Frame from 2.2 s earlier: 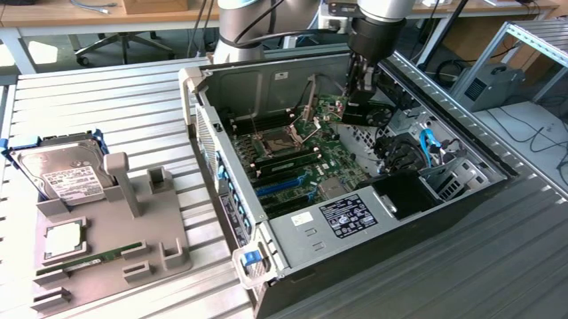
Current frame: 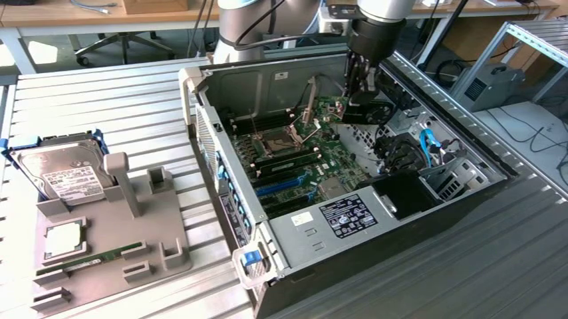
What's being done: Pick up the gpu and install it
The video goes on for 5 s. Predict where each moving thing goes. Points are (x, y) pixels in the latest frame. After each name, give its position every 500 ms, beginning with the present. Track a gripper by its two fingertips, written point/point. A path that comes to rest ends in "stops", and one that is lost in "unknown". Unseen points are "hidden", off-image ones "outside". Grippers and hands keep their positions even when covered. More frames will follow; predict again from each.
graphics card: (351, 110) (351, 110) (350, 109) (349, 109) (349, 109) (348, 109) (348, 109) (346, 109) (343, 110) (342, 110) (336, 111)
gripper: (348, 104)/(350, 111) (348, 104)/(350, 111) (347, 104)/(350, 110) (346, 103)/(350, 110) (344, 103)/(350, 109) (344, 103)/(350, 109) (344, 103)/(349, 109) (340, 104)/(346, 110) (337, 105)/(342, 111) (337, 105)/(342, 112) (329, 107)/(334, 113)

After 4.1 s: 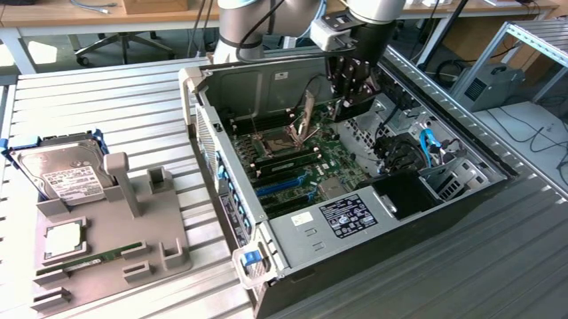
graphics card: (343, 110) (341, 110) (334, 111) (326, 113) (323, 114) (320, 115) (317, 116) (314, 117) (312, 118) (311, 119) (309, 122)
gripper: (336, 105)/(342, 111) (337, 105)/(342, 112) (328, 107)/(333, 114) (322, 109)/(326, 115) (319, 109)/(324, 116) (319, 109)/(324, 116) (314, 111)/(318, 118) (310, 112)/(314, 119) stops

